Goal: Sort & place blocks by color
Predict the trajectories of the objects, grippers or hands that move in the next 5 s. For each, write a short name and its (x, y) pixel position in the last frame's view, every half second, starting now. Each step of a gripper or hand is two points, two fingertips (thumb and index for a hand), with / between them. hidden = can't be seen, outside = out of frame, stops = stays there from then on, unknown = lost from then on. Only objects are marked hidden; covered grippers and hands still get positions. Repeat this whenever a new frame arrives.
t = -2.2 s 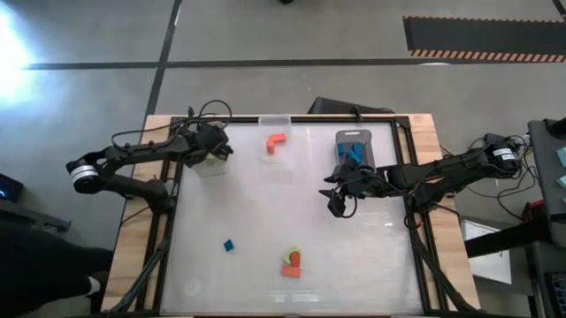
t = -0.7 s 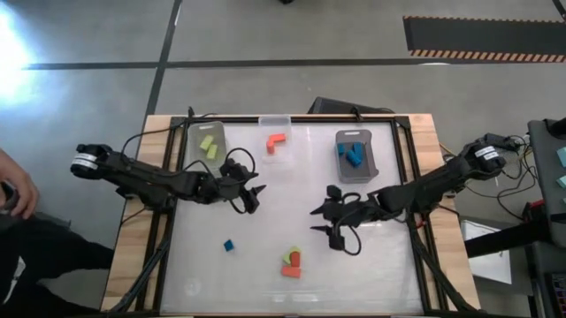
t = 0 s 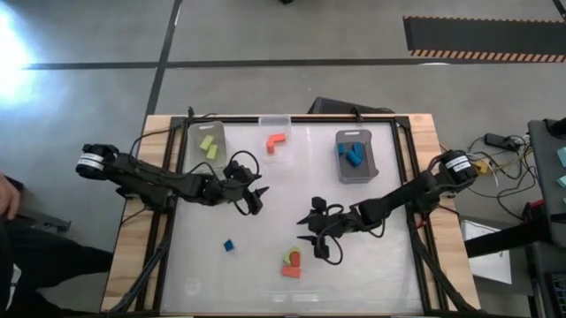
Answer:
orange cylinder block: (294, 259) (294, 259) (294, 259) (294, 259) (294, 259) (295, 259) (298, 256) (303, 242) (299, 222) (296, 210) (294, 210)
human hand: (0, 210)/(10, 218) (0, 212)/(9, 220) (0, 207)/(4, 217) (2, 203)/(7, 214) (2, 213)/(8, 225) (2, 239)/(10, 251) (2, 249)/(12, 260) (5, 249)/(16, 259) (7, 249)/(18, 258) stops
robot's right gripper: (296, 237)/(296, 225) (296, 237)/(295, 225) (290, 245)/(287, 232) (309, 258)/(307, 246) (296, 261)/(293, 249) (292, 259)/(289, 251) (292, 253)/(292, 253) (301, 239)/(301, 238) (296, 215)/(296, 215) (293, 206)/(293, 206) (290, 205)/(290, 205)

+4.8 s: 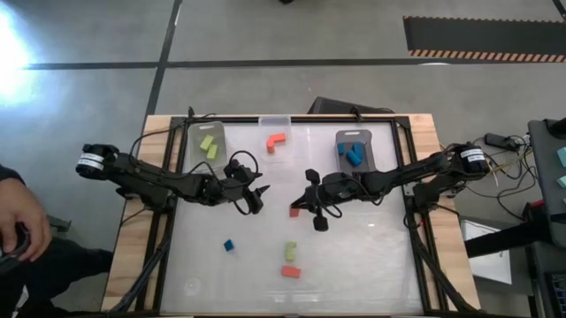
orange cylinder block: (294, 210) (293, 210) (298, 214) (297, 214) (300, 201) hidden hidden hidden hidden (282, 133) (282, 133)
human hand: (9, 251)/(20, 260) (5, 256)/(18, 265) (0, 266)/(5, 281) (0, 277)/(1, 288) outside outside outside outside (22, 26)/(25, 11) outside outside
robot's right gripper: (291, 205)/(291, 205) (290, 206)/(290, 206) (294, 210)/(294, 210) (294, 209)/(294, 209) (298, 194)/(298, 194) (291, 158)/(291, 158) (280, 117)/(280, 117) (278, 117)/(278, 116) (279, 116)/(281, 113) (283, 140)/(285, 136) (297, 178)/(298, 174)

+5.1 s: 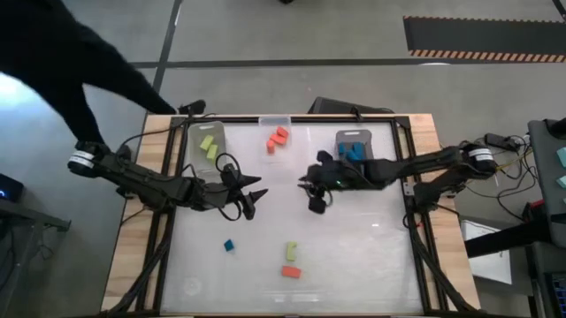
small blue block: (228, 246) (228, 246) (228, 246) hidden hidden hidden hidden (261, 214) (277, 205) (275, 197) (273, 193)
robot's left gripper: (261, 179)/(267, 189) (271, 193)/(276, 204) (267, 214)/(272, 224) (237, 243)/(242, 254) (223, 239)/(226, 252) (228, 239)/(231, 251) (237, 234)/(239, 240) (263, 213)/(266, 219) (279, 203)/(281, 209) (278, 194)/(280, 200) (277, 192)/(279, 198)
robot's right gripper: (298, 183)/(299, 179) (303, 199)/(303, 196) (308, 199)/(308, 196) (308, 199)/(308, 196) (307, 199)/(308, 196) (307, 199)/(308, 196) (307, 199)/(308, 196) (302, 204)/(302, 199) (289, 215)/(287, 200) (280, 209)/(280, 196) (277, 206)/(278, 193)

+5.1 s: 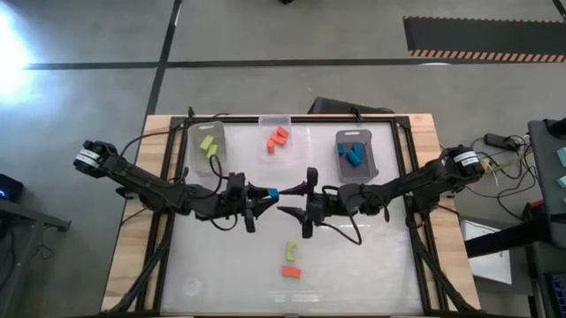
robot's left gripper: (277, 191)/(279, 197) (276, 191)/(278, 197) (277, 189)/(279, 195) (279, 190)/(281, 196) (279, 188)/(281, 196) (275, 185)/(280, 202) (261, 178)/(268, 197) (261, 178)/(268, 197) (262, 178)/(268, 197) (262, 180)/(269, 198) (272, 199)/(276, 217)
robot's right gripper: (277, 204)/(279, 192) (277, 200)/(279, 188) (275, 200)/(277, 187) (275, 199)/(276, 187) (275, 198)/(276, 190) (276, 198)/(277, 189) (297, 159)/(300, 152) (349, 139)/(354, 136) (351, 143)/(358, 139) (343, 146)/(351, 140) (324, 181)/(327, 173)

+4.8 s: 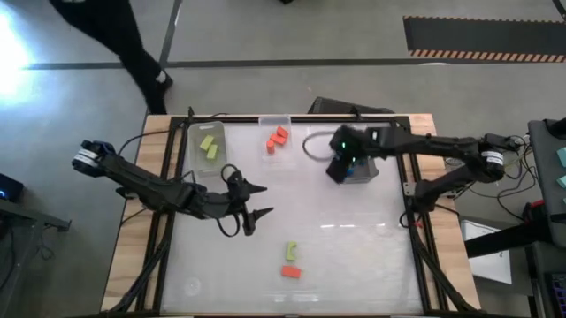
human hand: outside (27, 25)/(32, 45) (1, 76)/(13, 99) (0, 115)/(2, 133) (0, 136)/(2, 152) (0, 140)/(2, 155) (0, 109)/(1, 123) (4, 60)/(13, 79) (1, 27)/(6, 42) outside outside
robot's left gripper: (267, 188)/(273, 205) (279, 216)/(281, 234) (277, 230)/(288, 241) (279, 241)/(295, 248) (281, 243)/(296, 249) (285, 243)/(295, 247) (290, 245)/(292, 245) (283, 240)/(285, 241) (263, 203)/(265, 205) (241, 161)/(243, 163) (205, 146)/(207, 148)
robot's right gripper: (332, 163)/(337, 156) (316, 203)/(318, 193) (314, 205)/(315, 194) (319, 197)/(319, 185) (329, 193)/(329, 182) stops

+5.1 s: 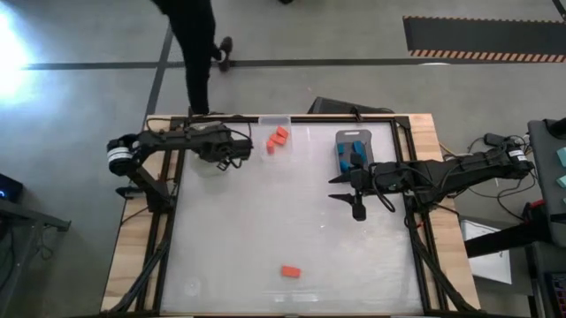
robot's left gripper: (200, 147)/(202, 148) (194, 147)/(196, 148) (193, 146)/(197, 148) (202, 146)/(207, 150) (249, 180)/(254, 186) (266, 215)/(269, 223) (267, 232)/(269, 241) (265, 239)/(267, 248) stops
robot's right gripper: (329, 195)/(329, 183) (329, 195)/(329, 183) (329, 195)/(329, 183) (330, 195)/(330, 184) (325, 205)/(326, 195) (318, 239)/(317, 227) (301, 271)/(300, 258) (294, 282)/(294, 270) (296, 283)/(297, 268) (293, 279)/(294, 267) (291, 271)/(291, 264)

